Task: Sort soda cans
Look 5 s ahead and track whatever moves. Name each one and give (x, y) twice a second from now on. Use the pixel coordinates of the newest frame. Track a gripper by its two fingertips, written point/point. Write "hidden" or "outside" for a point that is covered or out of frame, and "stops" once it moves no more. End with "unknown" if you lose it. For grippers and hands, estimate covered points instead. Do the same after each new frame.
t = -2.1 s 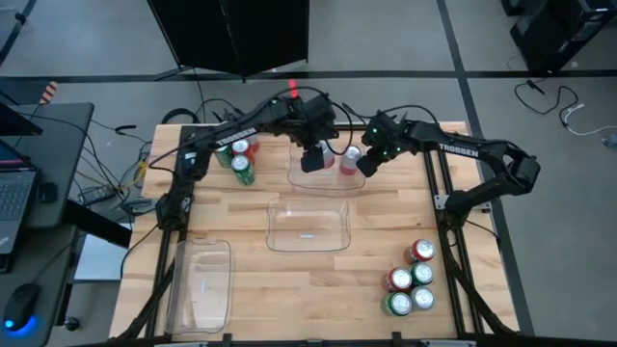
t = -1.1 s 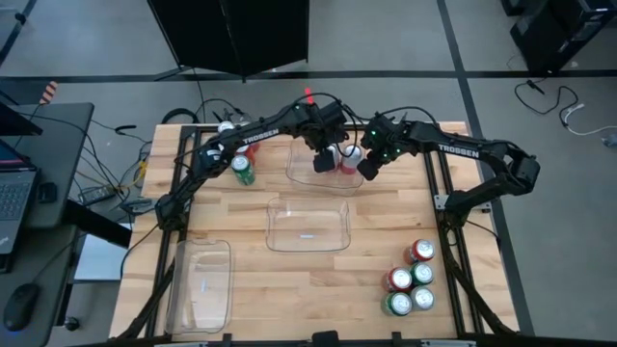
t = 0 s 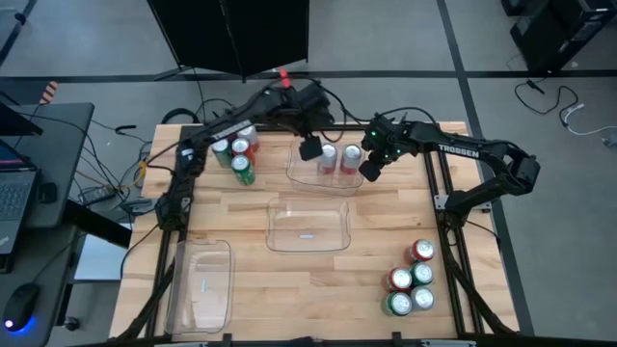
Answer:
robot's left gripper: (312, 124)/(317, 141) (275, 116)/(279, 124) (268, 111)/(268, 111) (244, 126)/(245, 128) (242, 127)/(243, 129) (251, 132)/(254, 136) (253, 128)/(261, 141) (242, 120)/(254, 132) (242, 120)/(254, 132) (240, 120)/(252, 132) (240, 125)/(251, 137)
robot's right gripper: (369, 163)/(369, 163) (368, 153)/(368, 153) (355, 159)/(355, 159) (351, 165)/(351, 165) stops

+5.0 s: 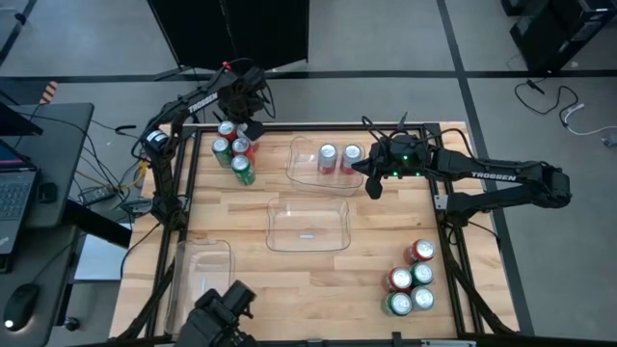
silver soda can: (249, 137) (251, 136) (253, 135) (265, 136) (284, 137) (304, 139) (310, 150) (316, 161) (322, 172) stops
robot's left gripper: (240, 125)/(251, 137) (245, 124)/(256, 136) (247, 124)/(256, 134) (251, 114)/(259, 123) (265, 101)/(273, 112) (292, 123)/(297, 137) (310, 149)/(312, 164) (315, 154)/(317, 168) (317, 160)/(319, 174) (317, 157)/(320, 178) (318, 151)/(319, 172)

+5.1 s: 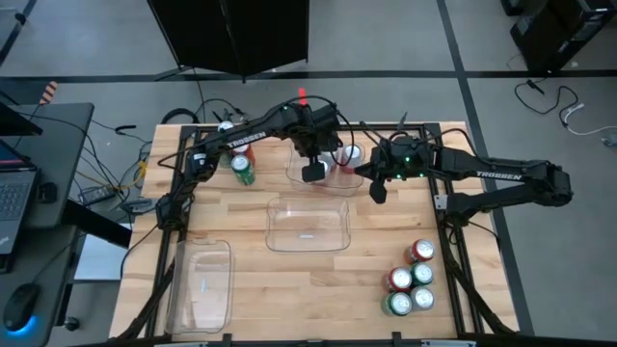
robot's left gripper: (319, 152)/(321, 172) (332, 159)/(331, 175) (351, 161)/(349, 175) (355, 178)/(352, 191) (347, 191)/(343, 205) (315, 198)/(312, 213) (308, 200)/(305, 216) stops
robot's right gripper: (354, 173)/(354, 172) (352, 192)/(352, 192) (353, 209)/(353, 209) (368, 209)/(368, 209) (374, 227)/(374, 227) (383, 254)/(383, 254) (407, 291)/(408, 287) (422, 315)/(433, 296) (423, 313)/(436, 289) (418, 311)/(430, 290) (424, 315)/(433, 297)

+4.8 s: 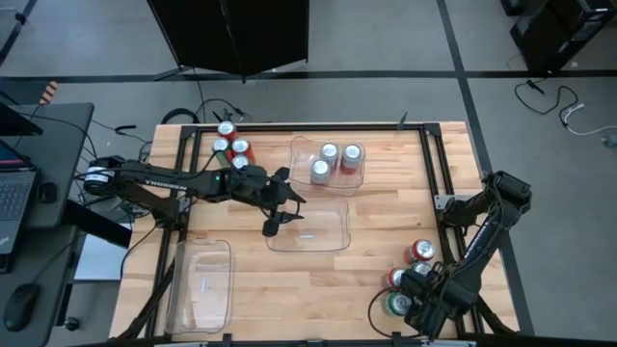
clear plastic bin: (325, 166) (325, 166) (325, 166) (325, 166) (329, 167) (339, 170) (347, 173) stops
silver soda can: (328, 158) (328, 158) (328, 158) (328, 158) (331, 160) (338, 164) (344, 168) stops
silver soda can: (350, 159) (350, 159) (350, 159) (350, 159) (353, 160) (359, 162) (365, 164) hidden hidden hidden hidden
silver soda can: (320, 173) (320, 173) (320, 173) (320, 173) (324, 175) (333, 180) (341, 184) stops
silver soda can: (420, 299) (422, 296) (404, 279) (369, 224) (357, 184) (364, 180) (368, 179) (367, 180) (368, 180) (369, 180) hidden
robot's left gripper: (306, 202)/(304, 217) (306, 200)/(304, 215) (306, 199)/(304, 214) (304, 196)/(302, 211) (304, 196)/(302, 212) (304, 196)/(302, 212) (304, 197)/(302, 212) (304, 197)/(302, 212) (303, 197)/(301, 212) (302, 198)/(301, 213) (295, 176)/(298, 187)
robot's right gripper: (419, 309)/(429, 292) (436, 313)/(446, 294) (412, 287)/(421, 268) (373, 225)/(381, 208) (355, 177)/(363, 161) (359, 181)/(366, 165) (376, 180)/(383, 164) (371, 186)/(379, 171) (369, 187)/(379, 171) (361, 180)/(370, 166) (362, 180)/(362, 178)

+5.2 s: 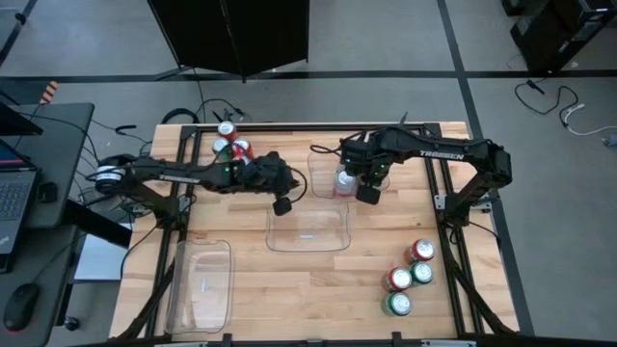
clear plastic bin: (349, 173) (350, 173) (363, 171) (381, 165) (382, 163) (383, 159) (386, 152) (391, 149) (394, 147) stops
silver soda can: (345, 168) (347, 167) (362, 163) (377, 159) (378, 156) (380, 153) (385, 145) (389, 140) (391, 137) stops
silver soda can: hidden hidden hidden (397, 154) (399, 153) (401, 150) (406, 146) (411, 142) (413, 137) (414, 132) (414, 131)
silver soda can: (344, 184) (345, 183) (358, 180) hidden hidden hidden hidden hidden hidden (389, 150) hidden
silver soda can: hidden (369, 181) hidden (396, 174) (397, 172) (399, 168) (403, 164) hidden hidden hidden (415, 147)
robot's left gripper: (299, 182)/(300, 184) (312, 183)/(312, 183) (329, 181)/(329, 181) (343, 177)/(343, 177) (317, 168)/(317, 168) (297, 171)/(297, 172) stops
robot's right gripper: (369, 181)/(369, 181) (373, 181)/(373, 181) (374, 190)/(374, 190) (353, 187)/(353, 187) (348, 193)/(348, 193) (359, 181)/(359, 181) (377, 172)/(377, 172) (393, 180)/(393, 180) (413, 170)/(413, 170) (417, 162)/(417, 162) (402, 167)/(402, 167)

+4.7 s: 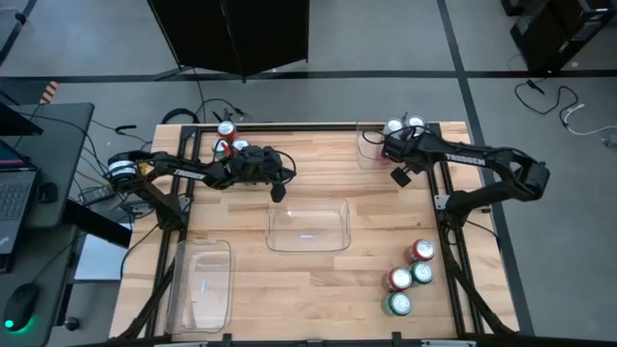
robot's right gripper: (418, 163)/(418, 163) (376, 164)/(376, 164) (353, 154)/(353, 154) (359, 146)/(359, 145) (362, 147)/(362, 147) (381, 215)/(381, 214) (407, 267)/(409, 252) (418, 284)/(419, 261) (422, 289)/(421, 265) (428, 286)/(429, 265) (405, 256)/(408, 235)

